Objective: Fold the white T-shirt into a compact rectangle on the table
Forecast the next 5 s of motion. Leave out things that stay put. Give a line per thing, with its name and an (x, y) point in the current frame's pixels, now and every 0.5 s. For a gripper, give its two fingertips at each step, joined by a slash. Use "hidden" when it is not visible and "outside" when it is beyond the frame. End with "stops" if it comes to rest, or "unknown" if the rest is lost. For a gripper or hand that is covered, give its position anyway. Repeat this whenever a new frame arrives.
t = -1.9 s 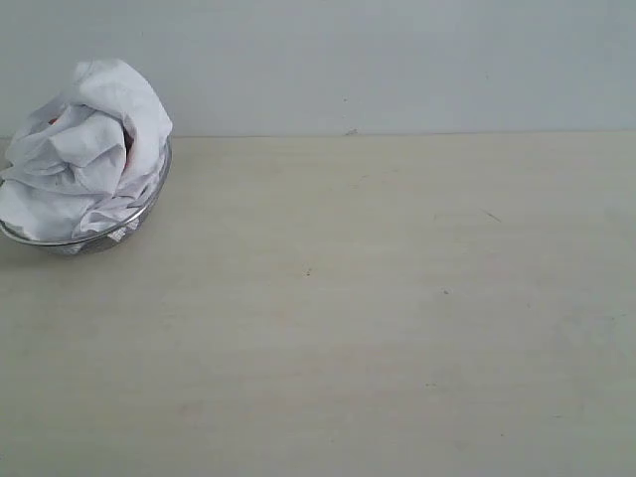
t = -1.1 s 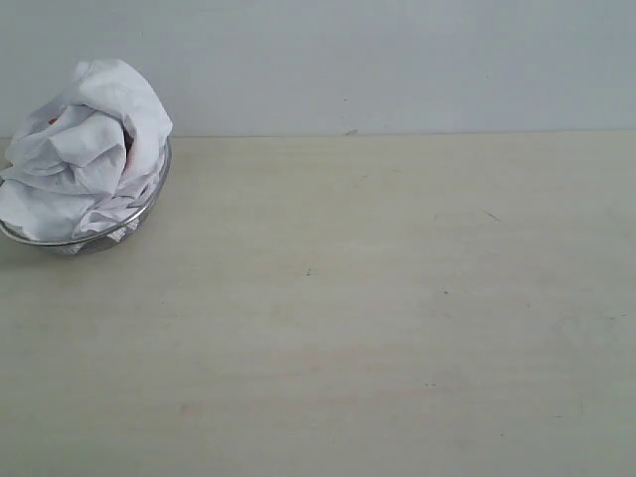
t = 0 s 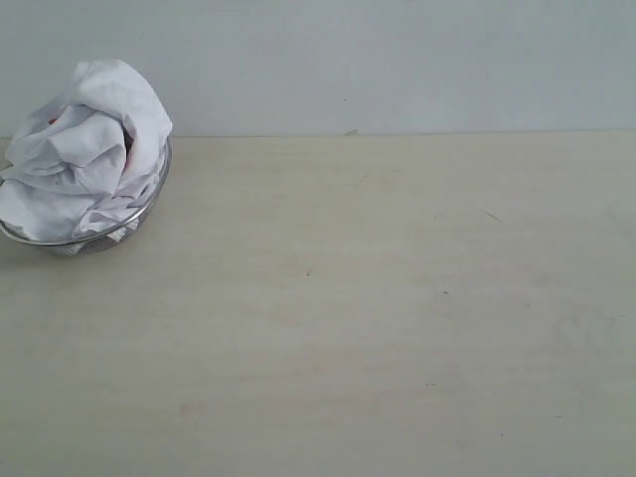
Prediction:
white T-shirt: (87, 159) (87, 159) (87, 159) (87, 159) (87, 159) (88, 160) (91, 152) (73, 132) (110, 103) (145, 128) (197, 151)
robot's left gripper: outside outside outside (9, 123)/(60, 111) outside/(42, 108) (39, 153)/(72, 142) (56, 118)/(59, 117) outside outside outside outside

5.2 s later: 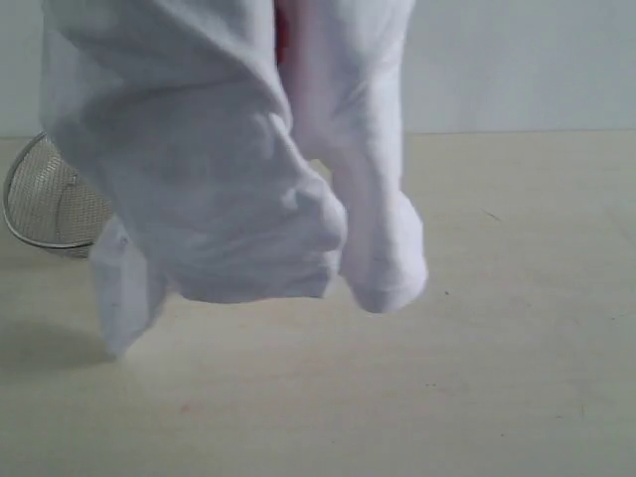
white T-shirt: (229, 149) (259, 193) (291, 235) (321, 268) (313, 308) stops
robot's left gripper: outside outside outside outside outside outside (186, 34)/outside (124, 111)/(148, 65) (83, 88)/(130, 35) (66, 105)/(128, 66) (89, 240)/(160, 229)
robot's right gripper: outside outside outside outside outside outside outside outside (464, 82)/(464, 82) (328, 193)/(368, 178) (261, 212)/(313, 202)

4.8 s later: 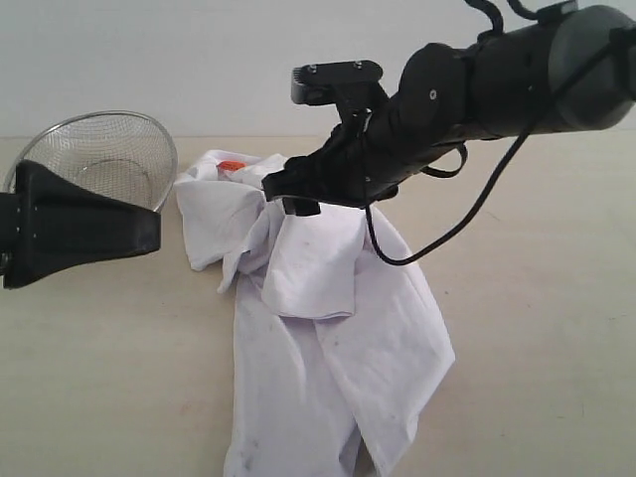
white T-shirt: (313, 308) (314, 308) (326, 298) (355, 273) (350, 283) (350, 283) (350, 283) (350, 283) (350, 283) (352, 284) (369, 294)
robot's left gripper: (93, 240)/(162, 229) (89, 240)/(160, 228) (93, 247)/(165, 233) (127, 255)/(188, 238) (141, 250)/(168, 244) (169, 281)/(172, 281) (196, 374)/(219, 370) (191, 384)/(230, 366) (215, 398)/(259, 385) (250, 419)/(269, 416) (262, 433)/(275, 431)
robot's right gripper: (284, 204)/(336, 196) (271, 240)/(313, 230) (343, 186)/(344, 186) (504, 102)/(505, 102) (482, 138)/(524, 134) (472, 174)/(503, 179) (439, 282)/(490, 294) (370, 304)/(448, 325) (389, 325)/(435, 337) (423, 362)/(424, 362) (518, 377)/(518, 377)

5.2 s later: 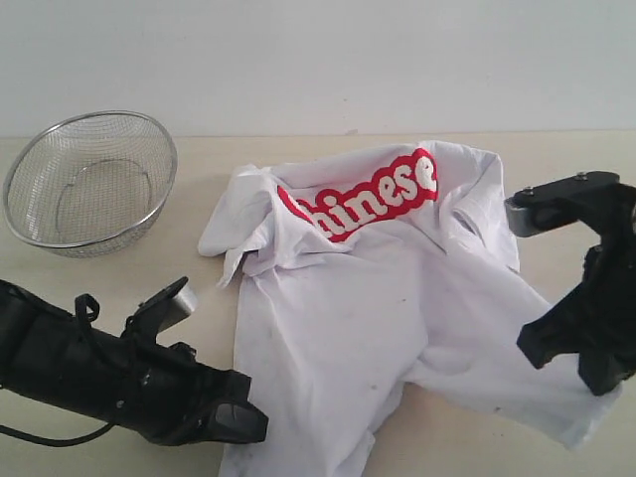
white T-shirt: (380, 300) (393, 314) (393, 323) (393, 323) (392, 323) (389, 326) (386, 331) stops
robot's left gripper: (255, 434)/(269, 432) (254, 434)/(268, 432) (237, 403)/(251, 403) (267, 422)/(281, 421) (274, 431)/(289, 431) (246, 420)/(260, 417) (192, 420)/(207, 416) (192, 421)/(206, 418) (192, 425)/(206, 422) (194, 413)/(207, 413) (185, 459)/(200, 460)
robot's right gripper: (589, 385)/(590, 384) outside outside (530, 416)/(530, 416) (545, 431)/(545, 431) (562, 414)/(562, 414) (563, 398)/(563, 398) (572, 416)/(572, 416) (618, 388)/(618, 388) (492, 348)/(492, 348) (402, 474)/(402, 474)

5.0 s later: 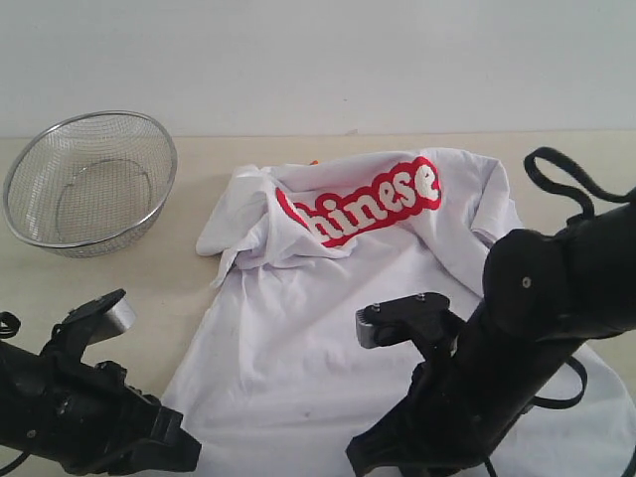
robot's left gripper: (185, 459)/(200, 460) (186, 459)/(200, 459) (192, 456)/(206, 457) (188, 430)/(202, 431) outside outside (158, 461)/(174, 463) (160, 462)/(176, 465) (160, 461)/(176, 463) (160, 460)/(176, 463) (161, 453)/(177, 455)
robot's right gripper: (402, 474)/(402, 474) outside outside outside (366, 469)/(366, 469) (363, 445)/(363, 445) (413, 314)/(413, 314) (472, 232)/(472, 232) (467, 244)/(467, 244) (547, 197)/(547, 197) (542, 204)/(542, 204)

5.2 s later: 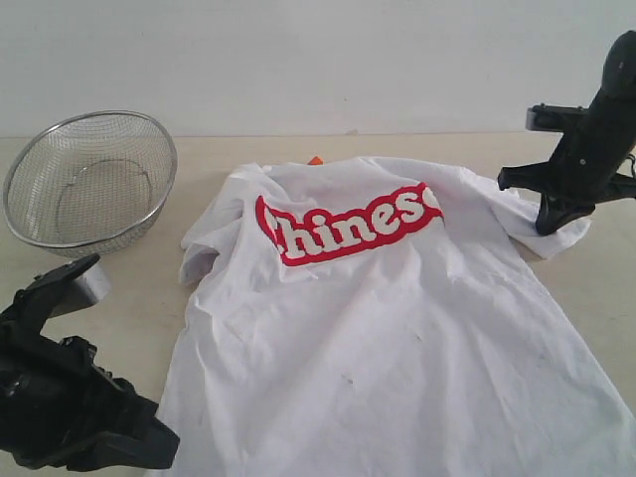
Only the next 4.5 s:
robot's left gripper: (162, 454)/(178, 455) (164, 453)/(180, 454) (164, 447)/(180, 448) (165, 432)/(181, 433) (171, 421)/(187, 421) (177, 423)/(192, 425) (177, 423)/(192, 425) (177, 423)/(192, 425) (179, 398)/(195, 399) (182, 404)/(198, 404)
robot's right gripper: (541, 230)/(541, 230) (545, 231)/(545, 231) (561, 193)/(562, 193) (371, 199)/(371, 199) (361, 251)/(361, 251) (364, 305)/(365, 305) (382, 331)/(382, 331) (319, 194)/(320, 194) (269, 224)/(270, 224) (282, 205)/(282, 205)

